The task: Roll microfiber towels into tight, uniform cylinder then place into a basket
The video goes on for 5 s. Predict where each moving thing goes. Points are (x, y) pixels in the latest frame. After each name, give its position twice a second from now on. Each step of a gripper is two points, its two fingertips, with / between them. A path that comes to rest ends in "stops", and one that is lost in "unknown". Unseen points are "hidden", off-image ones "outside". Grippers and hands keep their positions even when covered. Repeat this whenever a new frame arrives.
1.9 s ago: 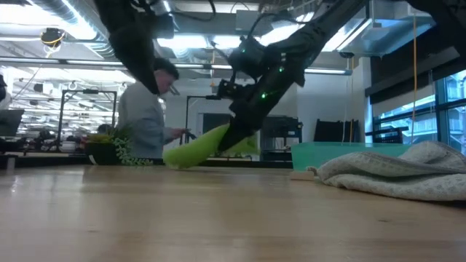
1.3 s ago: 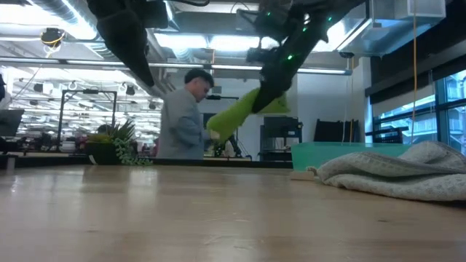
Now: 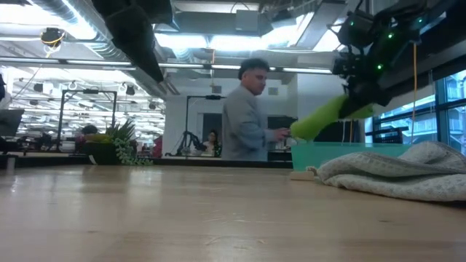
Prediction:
rolled green towel: (332, 116) (342, 130) (345, 134) (347, 145) (348, 156) (348, 156) (348, 156) (348, 157) (349, 159) stops
robot's right gripper: (339, 118)/(339, 117) (353, 132)/(352, 131) (357, 133)/(355, 133) (359, 149)/(357, 148) (364, 163)/(361, 163) (361, 163)/(357, 162) (364, 164)/(352, 161) (360, 156)/(349, 154) (363, 156)/(352, 155) (363, 146)/(353, 145) (346, 147)/(338, 144)

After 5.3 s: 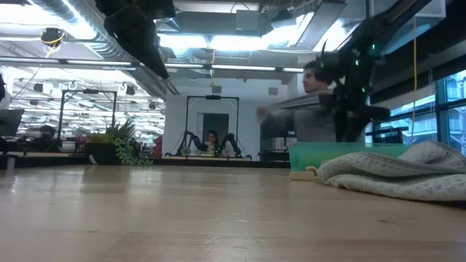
grey waffle towel: (402, 173) (402, 173) (401, 173) (392, 174) (366, 175) (360, 175) stops
robot's left gripper: (167, 76)/(166, 76) (167, 76)/(166, 76) (166, 73)/(164, 72) (161, 65)/(159, 63) (157, 61)/(155, 57) (181, 69)/(180, 67) (236, 116)/(238, 114) (260, 146)/(262, 146) (264, 163)/(268, 163) (256, 172)/(259, 172) (247, 179)/(247, 179)
robot's right gripper: (347, 146)/(338, 143) (357, 117)/(344, 117) (368, 152)/(347, 149) (334, 192)/(316, 185) (272, 174)/(263, 165) (279, 88)/(272, 85) (306, 73)/(295, 72) (313, 81)/(302, 80) (313, 81)/(302, 80) (315, 83)/(303, 81) (317, 85)/(306, 84)

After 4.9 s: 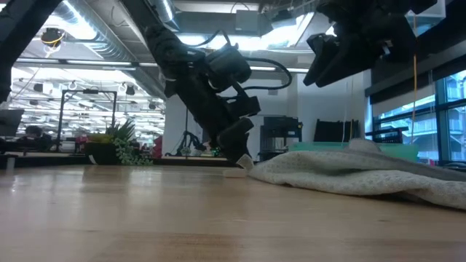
grey waffle towel: (358, 174) (354, 172) (342, 169) (336, 175) (335, 177) (335, 177) (329, 174) (297, 154) (240, 115) (228, 108) (217, 102)
robot's left gripper: (247, 179)/(247, 179) (239, 163)/(239, 163) (216, 142)/(216, 142) (213, 141)/(213, 141) (214, 140)/(214, 140) (214, 140)/(214, 140) (214, 140)/(214, 140) (198, 102)/(198, 102) (170, 33)/(170, 33) outside outside
robot's right gripper: (317, 85)/(306, 84) (315, 82)/(304, 82) (347, 92)/(329, 98) (338, 118)/(338, 122) (362, 161)/(369, 161) (374, 184)/(380, 180) (354, 181)/(354, 181) (303, 130)/(303, 130) (276, 58)/(276, 57) (273, 37)/(273, 36) (266, 28)/(267, 28)

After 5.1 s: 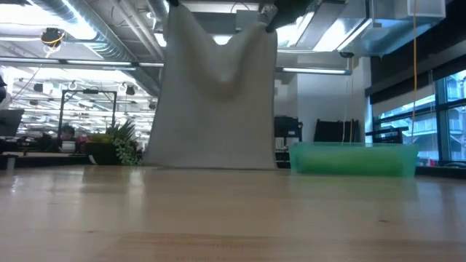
grey waffle towel: (215, 100) (218, 104) (221, 130) (210, 155) (210, 155) (211, 154) (211, 159) (205, 165) (208, 170) (205, 170) (202, 170)
robot's left gripper: (177, 2)/(177, 2) (159, 6)/(159, 6) (120, 56)/(120, 56) (102, 104)/(102, 104) (131, 108)/(131, 108) (141, 121)/(141, 121) (144, 129)/(146, 130) (142, 128)/(147, 132) (138, 138)/(143, 141) (143, 148)/(146, 151) (126, 174)/(129, 176)
robot's right gripper: (267, 31)/(267, 31) (288, 38)/(288, 38) (326, 85)/(326, 85) (334, 124)/(334, 124) (295, 138)/(295, 138) (286, 143)/(286, 143) (284, 143)/(284, 142) (280, 143)/(283, 139) (278, 143)/(283, 139) (283, 153)/(281, 157) (286, 179)/(286, 177)

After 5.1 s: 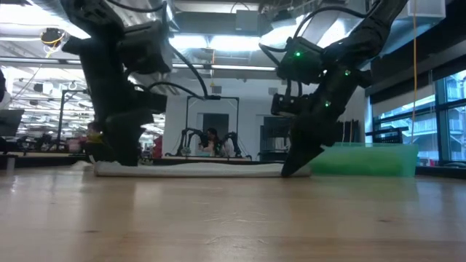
grey waffle towel: (201, 170) (197, 171) (193, 172) (184, 173) (166, 175) (166, 175) (171, 176) (176, 176) stops
robot's left gripper: (123, 176)/(125, 178) (145, 148)/(147, 148) (120, 154)/(124, 157) (106, 176)/(109, 176) (121, 151)/(122, 146) (121, 171)/(123, 172) (121, 183)/(121, 183) (132, 151)/(132, 150) (143, 134)/(144, 133) stops
robot's right gripper: (284, 177)/(285, 175) (278, 168)/(279, 165) (273, 160)/(271, 162) (268, 177)/(270, 174) (259, 156)/(262, 152) (246, 152)/(245, 155) (249, 172)/(252, 169) (261, 149)/(253, 143) (292, 142)/(262, 137) (283, 189)/(251, 178) (262, 202)/(246, 193)

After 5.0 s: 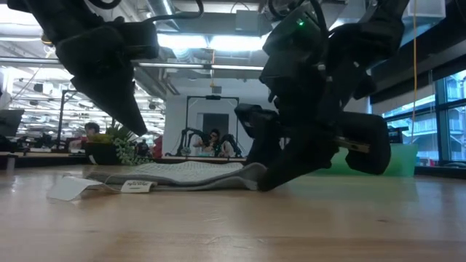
grey waffle towel: (176, 177) (179, 161) (182, 145) (198, 151) (204, 158) (204, 166) (204, 166) (195, 168) (173, 170) (151, 173) (138, 175)
robot's left gripper: (143, 133)/(143, 132) (134, 124)/(132, 121) (135, 92)/(134, 87) (136, 92)/(135, 87) (138, 92)/(137, 87) (142, 94)/(142, 89) (164, 128)/(168, 128) (162, 171)/(166, 173) (140, 185)/(139, 186) (86, 176)/(78, 176) (80, 128)/(69, 124)
robot's right gripper: (262, 202)/(246, 193) (224, 150)/(224, 149) (210, 121)/(210, 121) (217, 136)/(217, 136) (219, 136)/(220, 136) (222, 137)/(227, 135) (235, 143)/(238, 144) (252, 170)/(253, 169) (254, 176)/(252, 174) (260, 155)/(255, 155) (257, 148)/(246, 146)

